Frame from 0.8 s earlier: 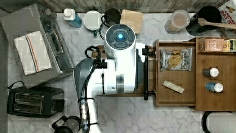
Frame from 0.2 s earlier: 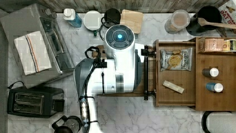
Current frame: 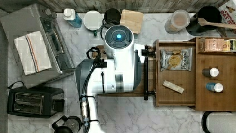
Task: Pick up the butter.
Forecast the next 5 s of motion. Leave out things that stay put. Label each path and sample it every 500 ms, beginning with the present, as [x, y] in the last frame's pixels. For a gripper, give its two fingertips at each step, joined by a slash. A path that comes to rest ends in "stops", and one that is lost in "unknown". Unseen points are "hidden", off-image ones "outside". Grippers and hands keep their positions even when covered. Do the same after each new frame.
gripper: [122, 65]/[119, 62] [132, 65]/[130, 62] [162, 62]/[161, 59] [177, 83]/[181, 70] [175, 81]/[183, 65] [177, 85]/[184, 71] [176, 94]/[183, 80] [176, 91]/[183, 78] [175, 92]/[182, 79] [171, 91]/[179, 79] [174, 88]/[178, 82]

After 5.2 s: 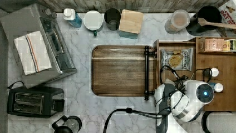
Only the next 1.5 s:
gripper: [174, 88]/[177, 83] [175, 86]/[176, 83] [175, 91]/[175, 88] [182, 91]/[183, 88]

